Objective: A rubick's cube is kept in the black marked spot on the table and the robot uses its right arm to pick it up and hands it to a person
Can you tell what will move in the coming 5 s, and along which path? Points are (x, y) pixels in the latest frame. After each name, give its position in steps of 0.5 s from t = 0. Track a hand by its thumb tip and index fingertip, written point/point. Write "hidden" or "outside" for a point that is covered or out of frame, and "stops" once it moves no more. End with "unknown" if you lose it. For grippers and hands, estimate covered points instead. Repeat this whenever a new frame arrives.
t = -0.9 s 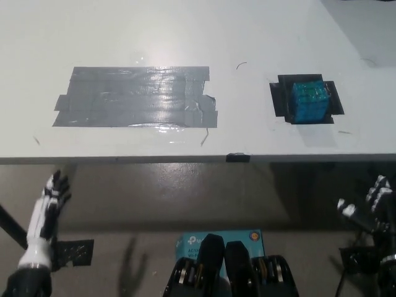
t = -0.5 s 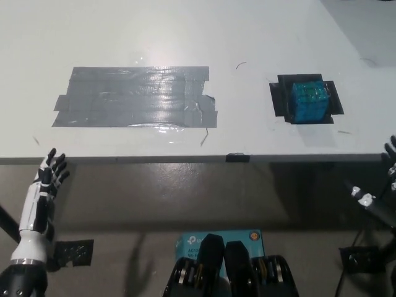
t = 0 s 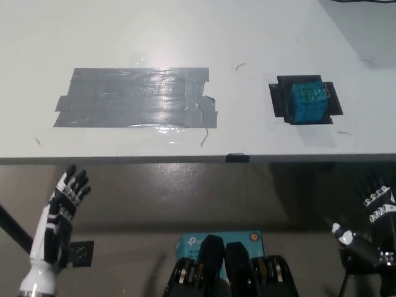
blue Rubik's cube: (310, 101) (310, 101) (310, 101) (310, 101) (310, 101) (310, 100) (303, 98) (301, 97) (311, 89) (323, 50) (314, 1)
left robot hand: (55, 200)/(74, 165) (54, 208)/(77, 161) (57, 211)/(75, 163) (60, 212)/(75, 163) (63, 212)/(78, 162) (71, 214)/(83, 163) (76, 213)/(84, 161) (74, 210)/(83, 159) (70, 207)/(82, 157) stops
right robot hand: (326, 219)/(371, 173) (341, 183)/(395, 162) (318, 119)/(361, 73) (297, 91)/(330, 38) (290, 109)/(322, 64) (287, 110)/(320, 69) (284, 105)/(309, 71) (285, 104)/(304, 72) (293, 95)/(316, 64) (304, 52)/(337, 22) (295, 1)/(337, 0)
human hand: outside outside outside outside outside outside outside outside (219, 37)/(231, 67) (218, 54)/(237, 89) (217, 45)/(239, 79)

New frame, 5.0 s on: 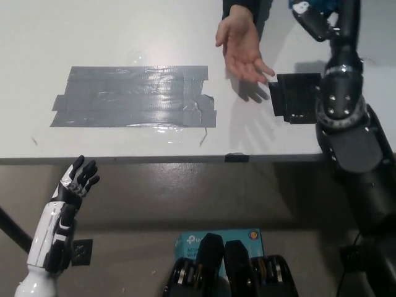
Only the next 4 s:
blue Rubik's cube: (314, 1) (275, 5) (251, 10) (232, 18) (229, 22) (230, 1) hidden hidden hidden
left robot hand: (69, 205)/(82, 156) (71, 205)/(84, 155) (71, 204)/(86, 154) (73, 203)/(87, 153) (74, 202)/(87, 152) (75, 200)/(88, 149) (75, 196)/(89, 145) (82, 184)/(92, 136) (89, 175)/(92, 130)
right robot hand: (295, 1)/(337, 0) (255, 6)/(288, 0) (233, 15)/(263, 0) (214, 22)/(244, 0) (212, 45)/(241, 6) (215, 54)/(247, 8) (220, 39)/(266, 2) (259, 90)/(303, 41) (313, 160)/(361, 98)
human hand: (217, 45)/(239, 79) (211, 33)/(235, 67) (209, 29)/(233, 62) (204, 23)/(226, 56) (209, 19)/(221, 51) (210, 1)/(218, 14) outside outside outside

